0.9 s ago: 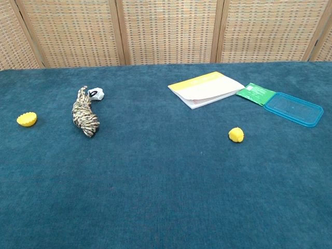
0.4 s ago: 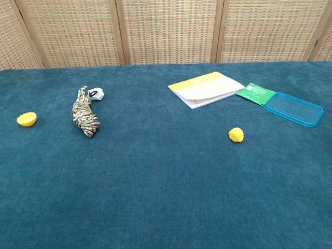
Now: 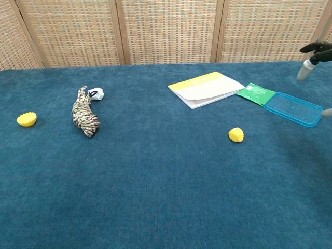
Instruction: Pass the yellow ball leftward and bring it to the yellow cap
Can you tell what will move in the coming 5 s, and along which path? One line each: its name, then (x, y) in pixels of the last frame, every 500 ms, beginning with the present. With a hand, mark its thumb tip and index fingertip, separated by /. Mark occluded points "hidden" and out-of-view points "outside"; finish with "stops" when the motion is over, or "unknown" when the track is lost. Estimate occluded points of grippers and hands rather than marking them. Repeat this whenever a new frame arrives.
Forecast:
yellow ball-shaped toy: (236, 135) (236, 135) (236, 134) (236, 133) (234, 134) (217, 135) (166, 149) (133, 166) (128, 173) stops
right robot hand: (322, 113)/(300, 79) (268, 130)/(257, 107) (243, 135)/(237, 119) (238, 138)/(235, 125) (237, 139)/(235, 128) (220, 140)/(218, 128) (170, 155)/(167, 142) (136, 172)/(135, 159) (139, 183)/(129, 156) (165, 150)/(147, 118) (295, 92)/(271, 34)

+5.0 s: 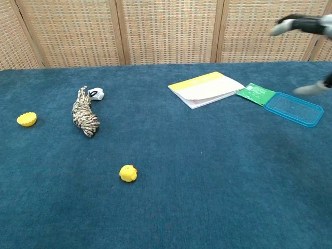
yellow ball-shaped toy: (128, 173) (128, 173) (128, 173) (128, 173) (128, 173) (127, 175) (114, 143) (70, 104) (36, 101) (25, 107) (21, 112)
left robot hand: outside (25, 155)/(70, 93) (86, 176)/(120, 143) (111, 179)/(134, 161) (120, 181)/(137, 167) (124, 182)/(136, 171) (113, 150)/(122, 141) (70, 109)/(77, 100) (36, 105)/(42, 97) (26, 111)/(32, 104) (22, 115)/(27, 109)

